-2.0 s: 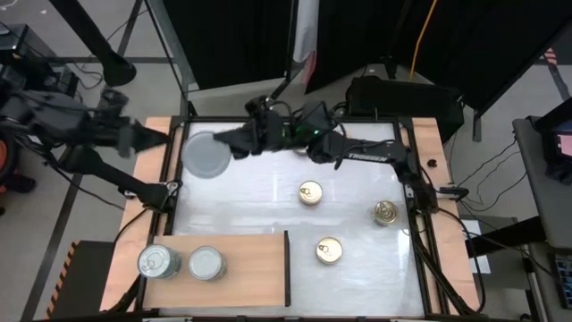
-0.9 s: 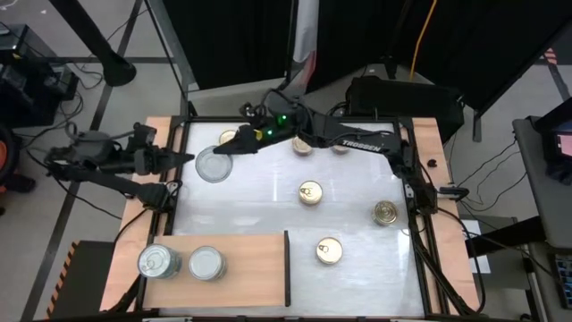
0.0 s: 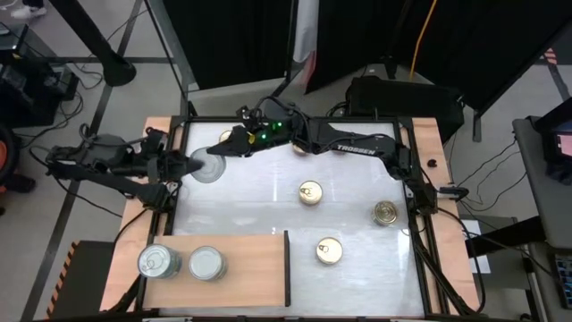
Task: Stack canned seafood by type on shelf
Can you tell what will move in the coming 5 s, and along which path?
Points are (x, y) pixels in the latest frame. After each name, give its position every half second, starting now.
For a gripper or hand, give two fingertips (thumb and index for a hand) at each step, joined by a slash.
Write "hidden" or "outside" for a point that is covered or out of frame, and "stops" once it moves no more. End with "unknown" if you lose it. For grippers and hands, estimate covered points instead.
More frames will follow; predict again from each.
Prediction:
silver can: (207, 165) (201, 180) (199, 225) (198, 262) (206, 261) stops
human hand: outside outside outside outside outside outside outside outside outside (102, 5)/(112, 13) (30, 64)/(52, 79)
robot's left gripper: (207, 164)/(203, 167) (199, 178)/(195, 180) (198, 229)/(194, 229) (198, 256)/(195, 260) (203, 254)/(202, 259) (195, 249)/(194, 255) (180, 239)/(179, 246) (210, 175)/(213, 179) (217, 143)/(223, 146) (232, 139)/(238, 142) (242, 146)/(248, 149)
robot's right gripper: (209, 149)/(211, 149) (213, 158)/(215, 159) (257, 169)/(250, 170) (283, 163)/(278, 155) (282, 162)/(278, 154) (282, 162)/(278, 154) (288, 168)/(288, 158) (302, 139)/(307, 130) (315, 139)/(316, 139) (311, 144)/(311, 144) (311, 146)/(311, 146)

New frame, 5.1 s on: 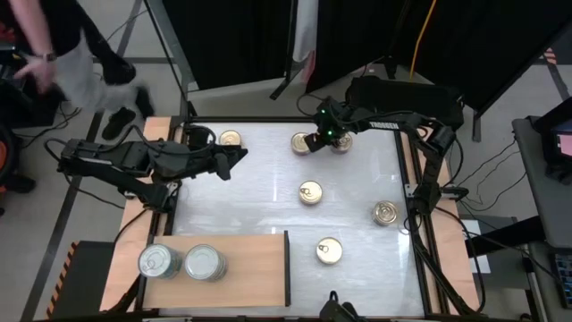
gold can with blue label: (301, 143) (304, 145) (311, 152) (312, 151) (312, 151) (311, 151) (313, 151) (317, 153) (310, 156) (297, 150) (292, 155)
robot's left gripper: (242, 146)/(248, 149) (242, 146)/(248, 150) (243, 149)/(249, 153) (241, 142)/(247, 147) (242, 141)/(248, 145) (242, 141)/(248, 145) (241, 141)/(248, 146) (241, 141)/(248, 146) (251, 149)/(254, 161) (268, 145)/(271, 162) (274, 150)/(276, 166)
robot's right gripper: (311, 146)/(311, 146) (319, 155)/(319, 155) (332, 149)/(332, 149) (311, 144)/(321, 144) (304, 144)/(322, 144) (303, 149)/(320, 146) (313, 151)/(321, 147) (317, 159)/(323, 152) (317, 162)/(315, 156) (303, 160)/(298, 153) (300, 164)/(294, 155)

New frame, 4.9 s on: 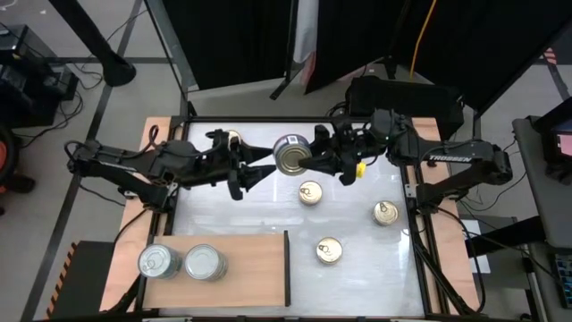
gold can with blue label: (292, 155) (292, 154) (292, 154) (292, 155) (275, 161) (250, 206) (250, 236) (255, 241) (258, 239) (263, 237) (264, 248)
robot's left gripper: (274, 150)/(276, 166) (283, 155)/(284, 171) (287, 150)/(289, 165) (287, 153)/(288, 163) (276, 160)/(275, 172) (244, 199)/(235, 214) (250, 230)/(244, 248) (255, 236)/(246, 249) (262, 236)/(251, 243) (266, 237)/(254, 242) (272, 244)/(257, 250)
robot's right gripper: (299, 164)/(294, 156) (299, 162)/(294, 154) (299, 163)/(294, 155) (299, 165)/(294, 156) (317, 179)/(304, 172) (342, 185)/(328, 178) (329, 177)/(321, 168) (321, 168)/(317, 161) (315, 170)/(312, 163) (309, 194)/(314, 191) (300, 210)/(306, 206)

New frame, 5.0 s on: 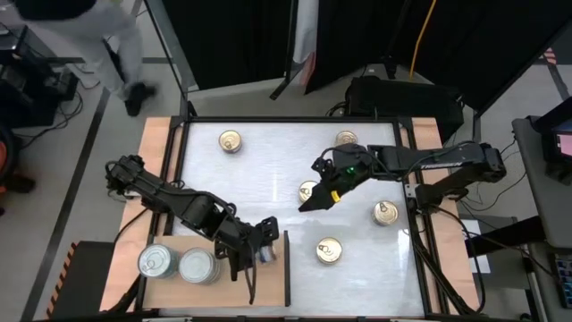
gold can with blue label: (265, 249) (267, 249) (266, 246) (265, 243) (264, 241) (264, 238) (263, 233) (262, 219) (275, 192) (288, 183) (288, 184)
robot's left gripper: (272, 245)/(257, 250) (272, 247)/(256, 253) (263, 222)/(253, 239) (244, 193)/(246, 213) (250, 217)/(251, 236) (254, 231)/(253, 245) (257, 240)/(256, 246) (261, 245)/(260, 251) (256, 213)/(258, 217) (253, 193)/(256, 197) (247, 190)/(252, 195)
robot's right gripper: (299, 210)/(305, 206) (299, 213)/(304, 207) (292, 217)/(298, 213) (269, 225)/(274, 222) (269, 239)/(271, 237) (269, 239)/(270, 238) (269, 239)/(269, 238) (267, 229)/(268, 228) (283, 195)/(284, 195) (299, 177)/(299, 165) (292, 189)/(288, 172)

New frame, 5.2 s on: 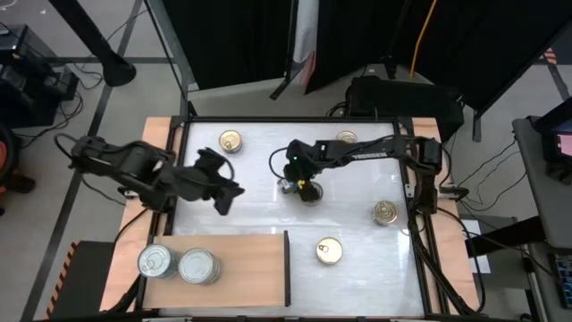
gold can with blue label: (289, 184) (289, 177) (290, 170) (289, 187) (286, 212) (274, 239) (271, 255) (269, 267) (267, 261) (264, 255) (264, 257)
robot's left gripper: (240, 186)/(245, 191) (221, 261)/(220, 267) outside (207, 304)/(207, 305) (180, 314)/(180, 315) (205, 261)/(205, 261) (222, 239)/(222, 239) (230, 226)/(230, 226) (236, 216)/(236, 216) (242, 206)/(242, 206) (242, 207)/(242, 207)
robot's right gripper: (292, 192)/(288, 176) (290, 186)/(288, 177) (292, 178)/(292, 167) (290, 185)/(290, 173) (294, 226)/(290, 212) (280, 243)/(275, 233) (272, 274)/(264, 265) (273, 273)/(264, 262) (271, 267)/(264, 257) (271, 269)/(261, 259) (274, 280)/(260, 263)

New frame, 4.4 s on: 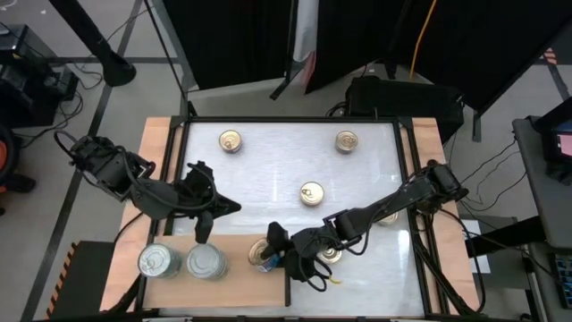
robot's left gripper: (241, 207)/(241, 207) (242, 206)/(242, 207) (243, 202)/(243, 202) (246, 197)/(246, 198) (248, 191)/(248, 191) (250, 174)/(250, 175) (235, 162)/(235, 162) (217, 121)/(217, 121) (215, 139)/(218, 140) (225, 144)/(228, 145) (227, 146)/(231, 146)
robot's right gripper: (270, 265)/(261, 256) (274, 275)/(261, 260) (268, 256)/(264, 234) (268, 240)/(268, 236) (270, 249)/(270, 249) (273, 252)/(273, 252) (296, 217)/(296, 217) (308, 196)/(308, 196) (314, 154)/(314, 154) (310, 161)/(310, 161) (313, 166)/(313, 166)

